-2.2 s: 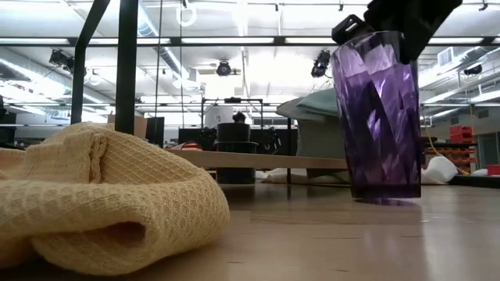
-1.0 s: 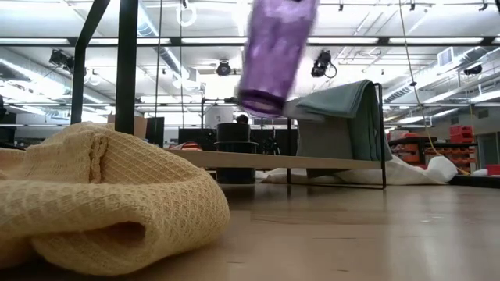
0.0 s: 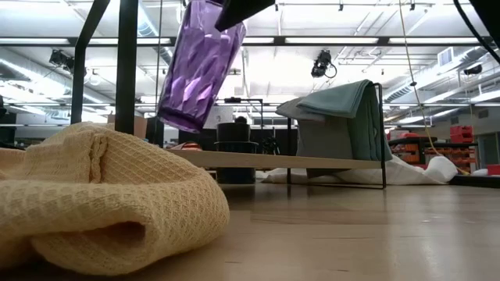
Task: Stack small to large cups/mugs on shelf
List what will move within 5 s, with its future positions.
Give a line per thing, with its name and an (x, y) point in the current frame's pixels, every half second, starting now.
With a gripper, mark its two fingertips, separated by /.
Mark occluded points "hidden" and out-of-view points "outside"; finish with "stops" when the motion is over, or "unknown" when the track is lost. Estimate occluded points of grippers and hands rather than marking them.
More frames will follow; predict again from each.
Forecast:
purple faceted tumbler: (200, 65) (187, 45) (181, 56) (180, 72) (179, 78) (177, 84) (172, 84) (168, 84) stops
robot's right gripper: (221, 26)/(221, 26) (205, 6)/(204, 6) (200, 15)/(200, 15) (198, 37)/(198, 37) (197, 40)/(197, 40) (198, 41)/(197, 42) (195, 37)/(190, 41) (182, 25)/(176, 30) (181, 21)/(174, 27) (176, 17)/(169, 22) (187, 4)/(181, 9)

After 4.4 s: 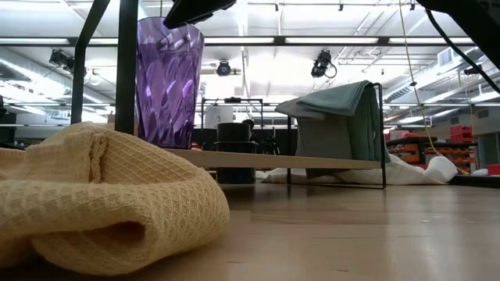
purple faceted tumbler: (168, 84) (168, 84) (168, 84) (168, 84) (168, 84) (164, 81) (162, 80) (161, 79) (158, 79) (154, 78) (151, 77)
robot's right gripper: (176, 17)/(169, 23) (185, 8)/(178, 13) (208, 21)/(207, 22) (212, 67)/(212, 67) (205, 71)/(205, 71) (197, 60)/(197, 60) (196, 58)/(196, 58) (197, 55)/(197, 55) (201, 55)/(201, 55) (193, 45)/(193, 45) (194, 47)/(194, 47)

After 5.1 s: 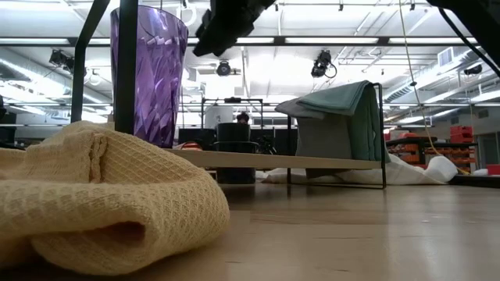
robot's left gripper: outside outside outside outside outside outside (150, 22)/(150, 15) (126, 74)/(131, 70) (133, 108)/(136, 105) (149, 95)/(152, 93) (139, 108)/(143, 107)
robot's right gripper: (199, 52)/(199, 52) (226, 38)/(226, 38) outside outside outside outside outside outside outside stops

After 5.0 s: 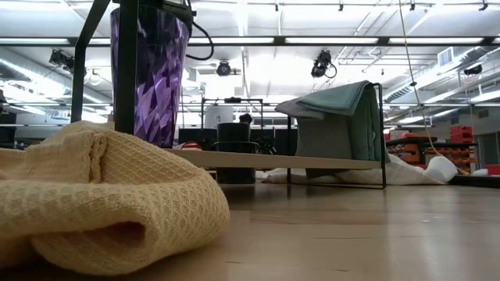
peach plastic cup: (128, 151) (128, 151) (128, 151) (128, 151) (128, 151) (128, 151) (128, 151) (128, 150) (127, 147) (129, 126) (150, 92)
robot's left gripper: (139, 108)/(143, 107) (140, 113)/(145, 112) (141, 121)/(146, 120) (142, 122)/(146, 121) (144, 122)/(147, 121) (144, 122)/(147, 121) (139, 128)/(143, 127) (138, 132)/(141, 132) (127, 129)/(127, 129) (131, 112)/(132, 112) (164, 72)/(164, 72)

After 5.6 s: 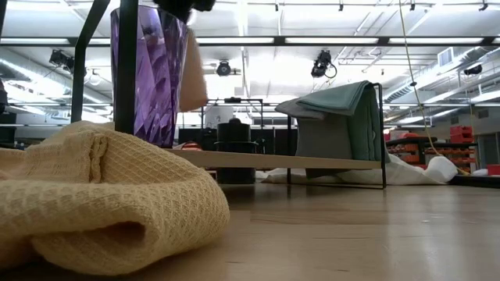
peach plastic cup: (181, 69) (216, 75) (216, 64) (215, 75) (215, 89) (218, 101) (215, 101) (215, 102) (215, 107) stops
robot's left gripper: (186, 45)/(186, 45) (222, 47)/(222, 46) (225, 37)/(225, 37) (225, 48)/(225, 48) (223, 60)/(224, 60) (225, 74)/(225, 74) (224, 73)/(224, 73) (223, 74)/(223, 74) (222, 82)/(222, 82) stops

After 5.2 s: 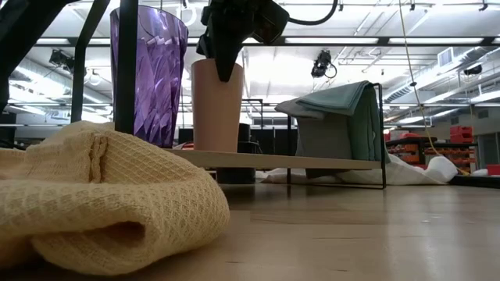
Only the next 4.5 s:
robot's left gripper: (220, 84)/(224, 78) (219, 85)/(224, 77) (220, 66)/(226, 57) (219, 60)/(224, 50) outside outside outside outside outside outside

